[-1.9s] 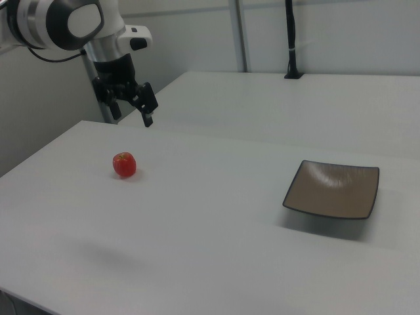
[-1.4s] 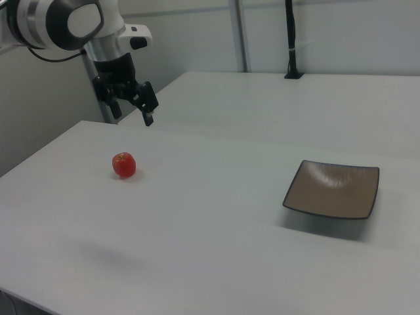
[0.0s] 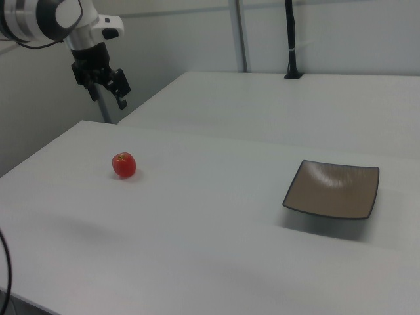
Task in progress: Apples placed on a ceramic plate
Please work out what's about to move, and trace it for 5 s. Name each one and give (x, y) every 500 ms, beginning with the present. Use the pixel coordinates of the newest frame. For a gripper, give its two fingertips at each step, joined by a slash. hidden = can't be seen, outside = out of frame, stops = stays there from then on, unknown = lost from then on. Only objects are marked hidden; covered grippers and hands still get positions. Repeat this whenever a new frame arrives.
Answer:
red apple: (124, 165) (124, 165) (124, 165) (124, 165) (124, 165) (124, 165) (124, 165) (125, 165) (123, 154) (121, 135) (119, 103)
gripper: (124, 107)/(99, 100) (122, 113)/(101, 104) (124, 132)/(104, 123) (129, 147)/(109, 139) (133, 155)/(113, 150) (135, 160)/(115, 157) (136, 164)/(116, 161) (136, 165)/(118, 163) (135, 164)/(119, 162) (133, 135)/(116, 133) (130, 101)/(112, 97)

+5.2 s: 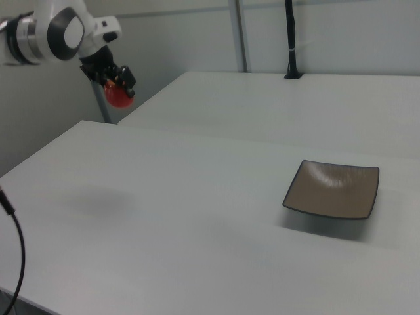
red apple: (119, 93) (169, 109) (220, 124) (263, 142) (300, 161) (329, 179) (331, 188) stops
gripper: (132, 95)/(112, 91) (168, 99)/(143, 98) (229, 123)/(201, 123) (296, 140)/(268, 140) (330, 162)/(302, 162) (345, 179)/(318, 179) (347, 187)/(318, 185) (350, 180)/(318, 179) (323, 124)/(292, 121) (239, 100)/(208, 92) (159, 115)/(134, 100)

